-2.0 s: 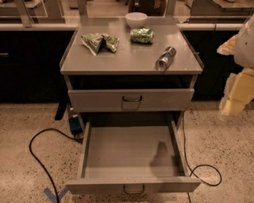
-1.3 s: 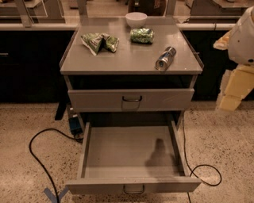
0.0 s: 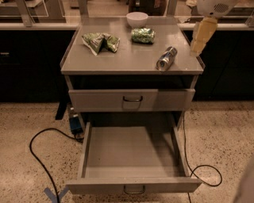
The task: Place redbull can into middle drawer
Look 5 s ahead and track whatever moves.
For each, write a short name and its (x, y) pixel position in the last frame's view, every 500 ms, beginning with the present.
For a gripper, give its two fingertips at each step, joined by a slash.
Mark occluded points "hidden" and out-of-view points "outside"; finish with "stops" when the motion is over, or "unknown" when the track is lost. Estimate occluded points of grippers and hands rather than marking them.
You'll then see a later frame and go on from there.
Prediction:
robot gripper with yellow fingers: (187, 3)/(194, 55) (176, 8)/(188, 56) (174, 7)/(188, 55) (180, 2)/(192, 50) (174, 6)/(191, 52) (165, 14)/(188, 56) (163, 17)/(187, 58) (166, 19)/(186, 59) (166, 25)/(185, 65) (162, 32)/(183, 70) (160, 37)/(182, 75)

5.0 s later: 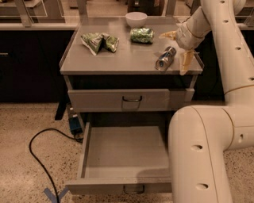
silver and blue Red Bull can: (166, 59) (166, 59) (166, 59) (166, 59) (166, 59) (168, 58) (169, 57) (169, 45) (167, 33) (167, 29) (169, 36)
robot gripper with yellow fingers: (160, 37)/(182, 75) (155, 40)/(179, 76) (152, 44)/(177, 78) (153, 49)/(175, 78) (155, 59)/(169, 74) (156, 60)/(166, 72) (156, 57)/(164, 69) (155, 42)/(163, 56) (156, 27)/(162, 44) (155, 20)/(160, 41) (158, 27)/(163, 48)

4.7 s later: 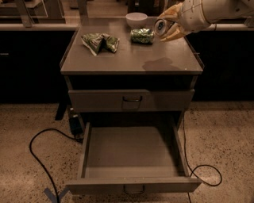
silver and blue Red Bull can: (167, 29) (169, 39) (171, 56) (172, 72) (169, 82) (165, 95) (162, 113) (158, 128) (153, 135) (145, 143) (135, 152)
robot gripper with yellow fingers: (156, 20)/(161, 40) (160, 30)/(163, 52) (163, 47)/(164, 69) (163, 64)/(163, 86) (159, 74)/(159, 96) (156, 87)/(156, 108) (153, 106)/(154, 125) (150, 121)/(151, 139) (144, 129)/(145, 146) (136, 137)/(138, 153) (126, 148)/(129, 163)

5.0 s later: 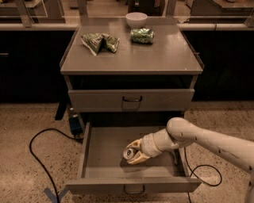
silver and blue Red Bull can: (135, 152) (134, 154) (134, 155) (131, 155) (129, 154) (129, 153) (130, 154) (132, 155) (132, 155) (131, 155) (129, 159)
robot gripper with yellow fingers: (126, 148)/(129, 163) (125, 150)/(128, 165) (125, 150)/(127, 165) (122, 149)/(124, 164) (120, 148)/(121, 162) (120, 147)/(120, 161) (121, 148)/(121, 161) (123, 148)/(123, 162) (124, 148)/(123, 161) (125, 144)/(124, 164) (127, 136)/(127, 174)

